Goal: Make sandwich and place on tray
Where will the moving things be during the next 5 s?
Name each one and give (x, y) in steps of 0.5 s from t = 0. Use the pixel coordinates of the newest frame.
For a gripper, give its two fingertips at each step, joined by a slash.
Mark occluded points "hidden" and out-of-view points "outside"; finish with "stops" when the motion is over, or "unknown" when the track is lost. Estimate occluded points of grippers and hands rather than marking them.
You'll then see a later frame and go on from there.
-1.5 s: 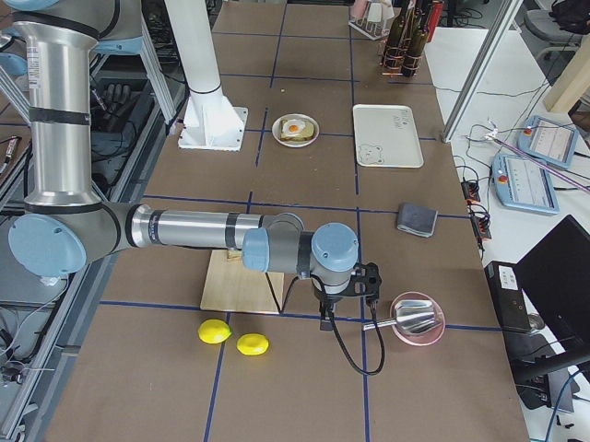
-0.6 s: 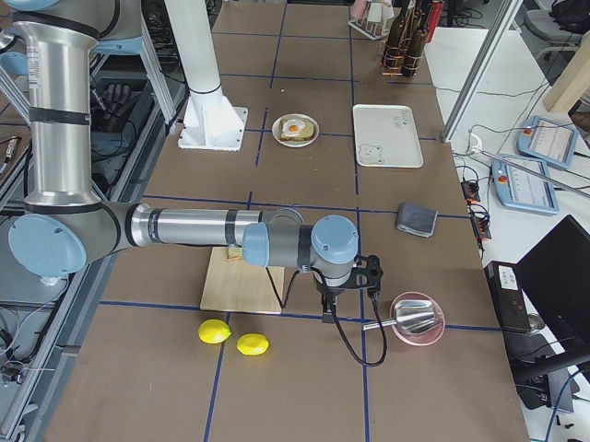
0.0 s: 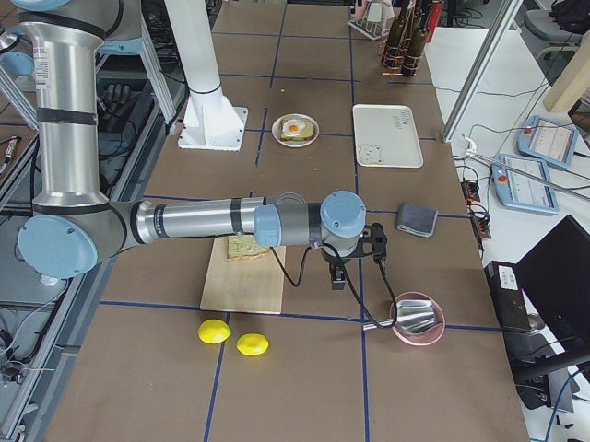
robot's left gripper: (356, 5)/(349, 12) (355, 26)/(351, 31) (346, 45)/(344, 51) (335, 60)/(335, 65) (331, 64)/(332, 69) stops
robot's right gripper: (334, 251)/(336, 283) (321, 239)/(323, 270) (305, 244)/(304, 273) (293, 234)/(290, 261) (275, 233)/(271, 258) (253, 239)/(250, 265) (246, 240)/(244, 263) (245, 244)/(244, 262) (245, 246)/(243, 263) (245, 251)/(244, 258) (247, 246)/(247, 249)

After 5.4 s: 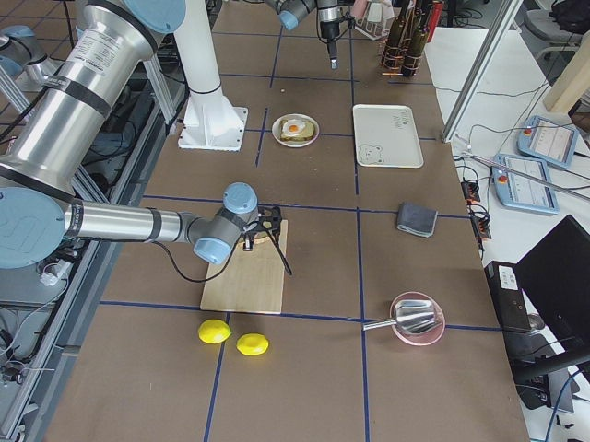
plain bread slice: (254, 231) (275, 200) (297, 169) (305, 144) (299, 126) stops
robot's left gripper: (331, 64)/(332, 69) (331, 64)/(332, 69) (331, 64)/(332, 69) (332, 65)/(333, 69) (332, 65)/(333, 69) (331, 65)/(333, 69) (332, 65)/(333, 69) (331, 66)/(333, 71) (322, 81)/(324, 86) (308, 100)/(309, 105) (301, 109)/(302, 113)
robot's right gripper: (250, 238)/(250, 241) (262, 221)/(262, 223) (290, 183)/(290, 185) (308, 139)/(308, 141) (299, 120)/(299, 122) (295, 123)/(295, 125) (292, 123)/(291, 128) (299, 112)/(295, 132) (311, 118)/(308, 136) (322, 127)/(322, 144) (325, 126)/(325, 144)

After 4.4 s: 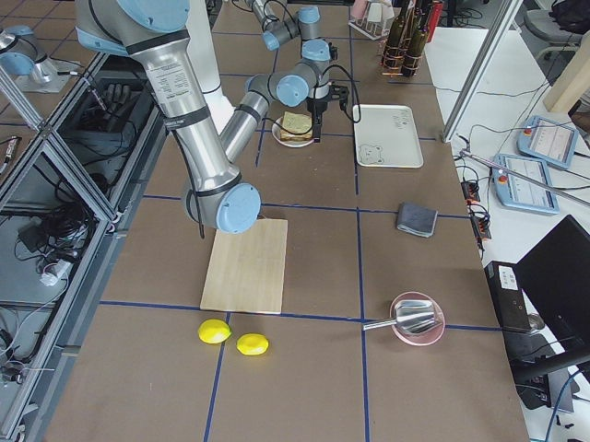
plain bread slice: (298, 124) (298, 124) (298, 124) (298, 124) (298, 124) (298, 124) (301, 125) (323, 119) (346, 112) (369, 108) (391, 114)
round white plate: (295, 130) (295, 130) (295, 130) (295, 130) (295, 130) (295, 130) (298, 132) (319, 126) (343, 120) (365, 115) (388, 121)
bread slice with fried egg: (296, 130) (296, 130) (296, 130) (296, 130) (296, 130) (296, 130) (299, 132) (321, 125) (344, 119) (366, 114) (388, 120)
robot's left gripper: (310, 97)/(311, 103) (302, 107)/(302, 112) (298, 113)/(299, 117) (297, 115)/(297, 118) (296, 116)/(296, 119) (295, 118)/(295, 120) (296, 118)/(296, 118) (304, 112)/(304, 112) (330, 101)/(330, 101) (356, 105)/(357, 106) (371, 114)/(372, 114)
robot's right gripper: (320, 126)/(320, 144) (325, 126)/(325, 144) (326, 125)/(325, 144) (326, 125)/(326, 143) (326, 125)/(326, 143) (326, 125)/(326, 143) (326, 124)/(326, 143) (328, 125)/(327, 143) (330, 128)/(330, 147) (335, 148)/(338, 169) (339, 157)/(343, 178)

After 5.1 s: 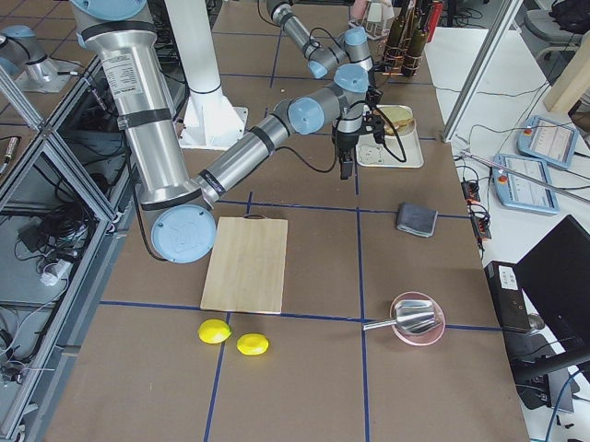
plain bread slice: (395, 115) (394, 119) (393, 124) stops
round white plate: (392, 122) (391, 126) (390, 130) stops
bread slice with fried egg: (392, 121) (391, 125) (390, 129) stops
robot's left gripper: (373, 115)/(373, 115) (372, 118)/(373, 118) (367, 119)/(373, 120) (361, 106)/(373, 108) (359, 73)/(366, 79) (367, 35)/(367, 46) (371, 7)/(368, 19) outside/(367, 7) (363, 0)/(360, 11) outside/(349, 1) outside
robot's right gripper: (340, 157)/(343, 178) (340, 157)/(344, 178) (341, 157)/(344, 178) (342, 157)/(346, 178) (343, 165)/(347, 186) (353, 192)/(359, 215) (359, 220)/(369, 246) (356, 231)/(365, 258) (350, 240)/(357, 268) (345, 245)/(349, 275) (342, 248)/(345, 279)

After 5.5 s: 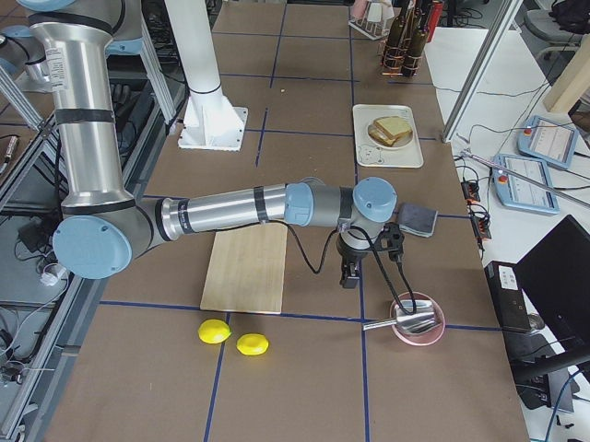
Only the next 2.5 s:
robot's right gripper: (341, 251)/(343, 282) (337, 264)/(339, 296) (336, 273)/(337, 306) stops

